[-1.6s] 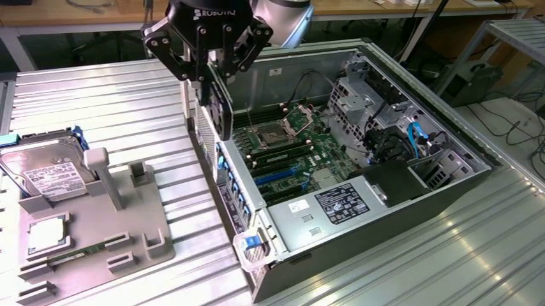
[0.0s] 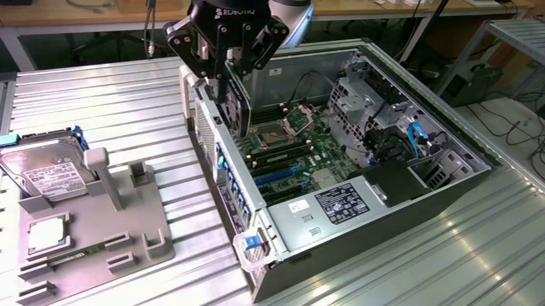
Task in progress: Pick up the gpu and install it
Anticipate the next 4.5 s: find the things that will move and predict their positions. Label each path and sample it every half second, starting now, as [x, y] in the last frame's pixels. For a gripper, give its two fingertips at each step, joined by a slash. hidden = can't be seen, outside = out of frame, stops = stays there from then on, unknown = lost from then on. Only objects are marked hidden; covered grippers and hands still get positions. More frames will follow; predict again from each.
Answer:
graphics card with black fan: [233, 96] [239, 95] [245, 94] [251, 94] [254, 93] [257, 93] [261, 92] [265, 92] [269, 91] [273, 91]
gripper: [235, 95]/[222, 98] [240, 94]/[227, 97] [244, 94]/[231, 96] [249, 93]/[236, 95] [251, 93]/[239, 95] [254, 92]/[241, 95] [256, 92]/[244, 94] [259, 91]/[247, 94] [263, 91]/[250, 93] [268, 90]/[256, 92]

